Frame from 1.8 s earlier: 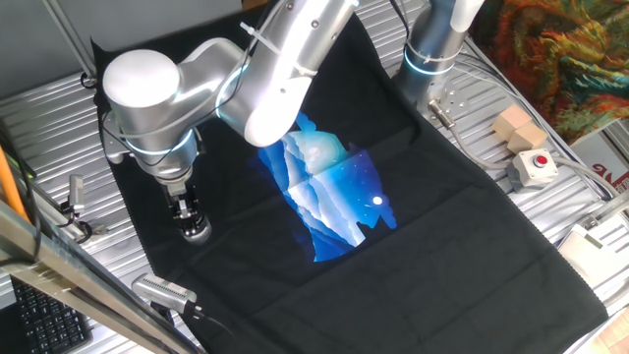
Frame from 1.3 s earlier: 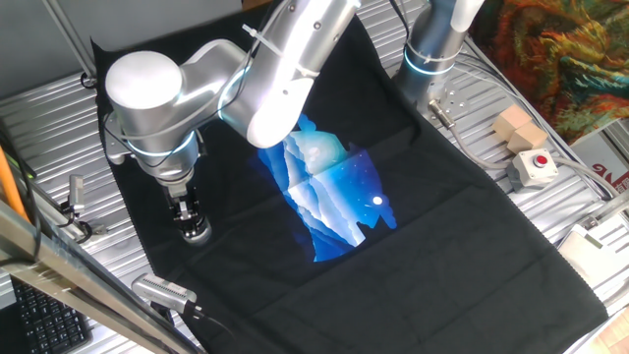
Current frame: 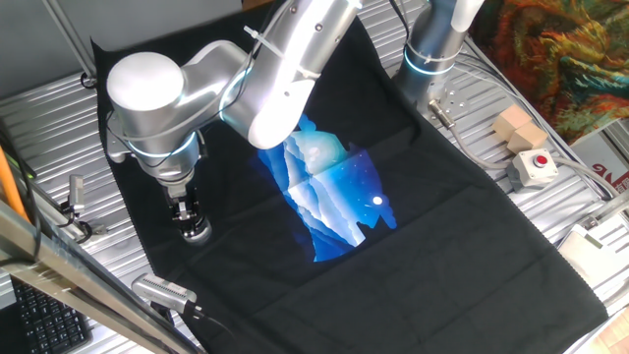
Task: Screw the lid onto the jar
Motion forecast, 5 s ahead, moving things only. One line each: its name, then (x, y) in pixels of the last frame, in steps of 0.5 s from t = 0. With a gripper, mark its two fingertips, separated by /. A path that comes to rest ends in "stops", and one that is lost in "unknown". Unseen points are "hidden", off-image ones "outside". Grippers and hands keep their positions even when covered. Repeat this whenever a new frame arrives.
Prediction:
gripper: (190, 230)/(187, 205) (190, 230)/(187, 205) (190, 230)/(187, 205) (190, 230)/(187, 205) (190, 230)/(187, 205) (190, 230)/(186, 205) (190, 231)/(186, 206) (191, 230)/(185, 206) (193, 232)/(183, 202) (193, 232)/(182, 202) (194, 228)/(178, 191)

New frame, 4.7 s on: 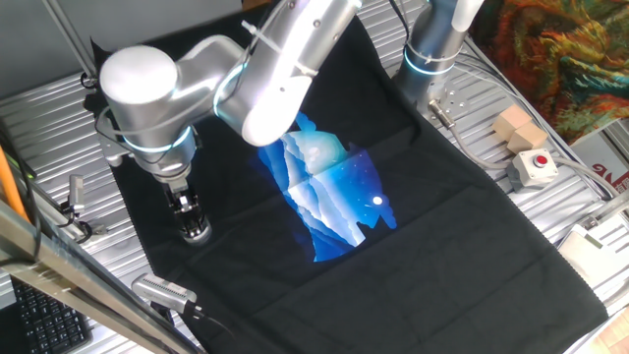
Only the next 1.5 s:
gripper: (193, 231)/(179, 195) (195, 226)/(177, 189) (198, 220)/(181, 187) (197, 219)/(181, 190)

